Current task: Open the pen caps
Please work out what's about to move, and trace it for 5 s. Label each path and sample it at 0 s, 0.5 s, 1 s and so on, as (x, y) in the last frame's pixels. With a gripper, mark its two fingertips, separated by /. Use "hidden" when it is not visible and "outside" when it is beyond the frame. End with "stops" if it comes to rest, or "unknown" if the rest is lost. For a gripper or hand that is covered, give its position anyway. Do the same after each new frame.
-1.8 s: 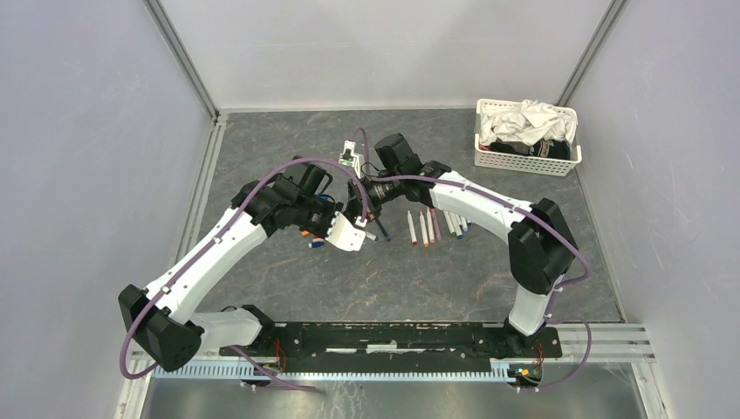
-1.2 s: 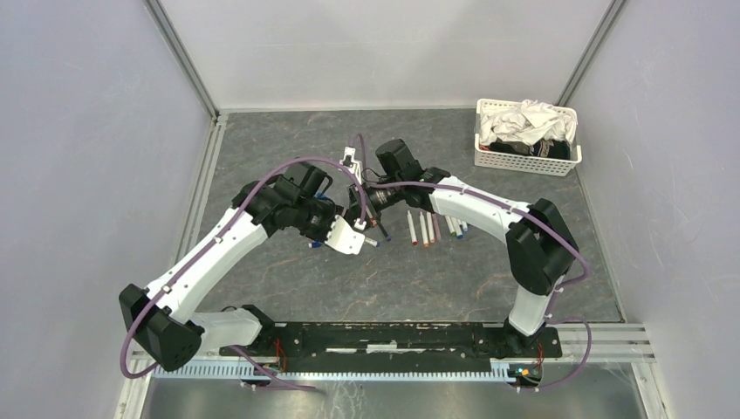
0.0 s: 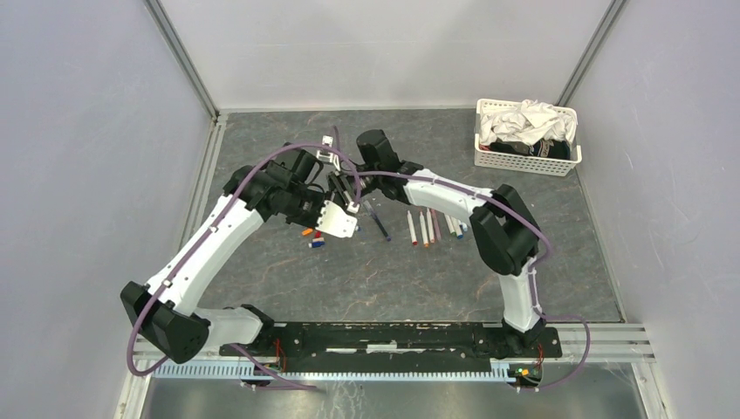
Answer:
white marker with blue tip: (342, 222) (356, 234) (406, 256) (436, 216) (440, 219) (443, 222) (443, 222) (443, 222) hidden (443, 222) (443, 222)
dark blue pen: (379, 223) (379, 223) (379, 223) (379, 223) (379, 223) (379, 223) (379, 223) (379, 223) (379, 223) (367, 215) (356, 226)
clear pen cap: (369, 207) (369, 207) (369, 207) (369, 207) (369, 207) (369, 207) (369, 207) (369, 207) (369, 207) (353, 204) (341, 219)
robot's left gripper: (323, 215)/(322, 217) (276, 195)/(276, 197) (311, 207)/(310, 210) (335, 223)/(335, 225) (336, 218)/(338, 232) (335, 176)/(343, 205) (291, 147)/(312, 171) (274, 157)/(298, 180) (281, 159)/(304, 182) (303, 181)/(317, 206) (328, 196)/(328, 226)
robot's right gripper: (318, 228)/(318, 228) (377, 273)/(378, 272) (383, 257)/(383, 257) (428, 213)/(429, 213) (433, 209)/(435, 209) (434, 211)/(438, 210) (429, 205)/(438, 202) (369, 210)/(376, 204) (378, 227)/(385, 222) (378, 224)/(378, 224) (359, 228)/(359, 228)

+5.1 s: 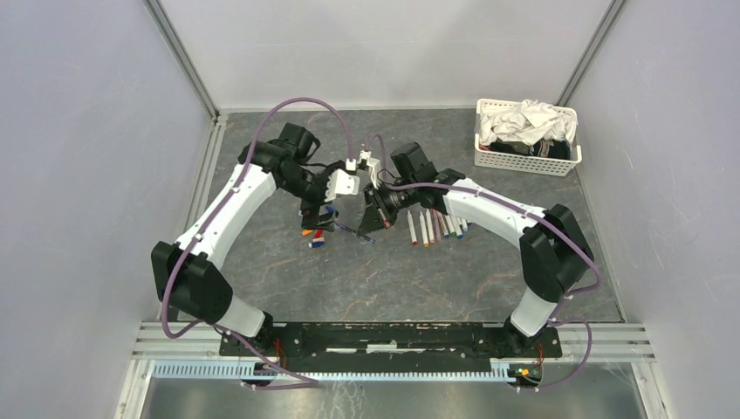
dark blue pen: (354, 231) (359, 236) (368, 237) (365, 236) (380, 238) (414, 237) (423, 216) (420, 220) stops
clear pen cap: (339, 226) (343, 229) hidden hidden hidden hidden hidden (330, 245) stops
robot's left gripper: (338, 197)/(334, 229) (335, 218)/(332, 229) (339, 227)/(338, 229) (342, 223)/(338, 235) (326, 220)/(326, 221) (326, 236)/(326, 237) (331, 240)/(330, 246) (331, 214)/(335, 242) (319, 160)/(336, 187) (267, 155)/(294, 171) (266, 208)/(292, 215)
robot's right gripper: (358, 232)/(358, 232) (359, 237)/(359, 237) (344, 241)/(345, 240) (342, 240)/(342, 240) (367, 250)/(367, 250) (392, 233)/(393, 233) (412, 209)/(412, 209) (411, 210)/(413, 209) (414, 210)/(419, 209) (410, 200)/(435, 195) (480, 202)/(515, 204)

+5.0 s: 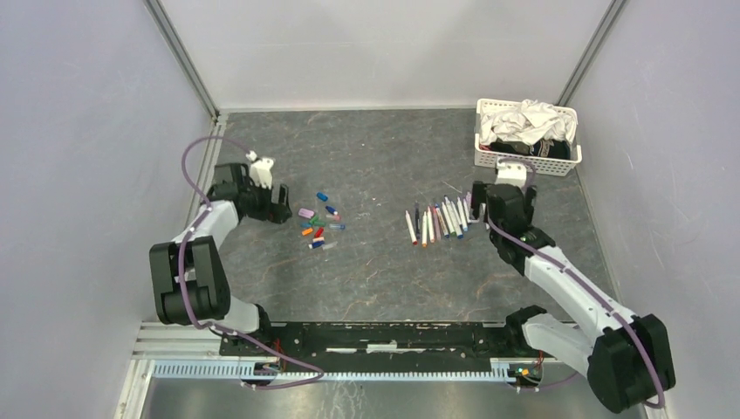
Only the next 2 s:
robot's left gripper: (265, 207)/(291, 213) (269, 193)/(295, 198) (269, 196)/(296, 201) (276, 207)/(304, 213) (270, 193)/(299, 197)
robot's right gripper: (479, 201)/(513, 203) (514, 224)/(548, 231) (508, 205)/(542, 212) (498, 201)/(532, 203) (509, 200)/(543, 204)

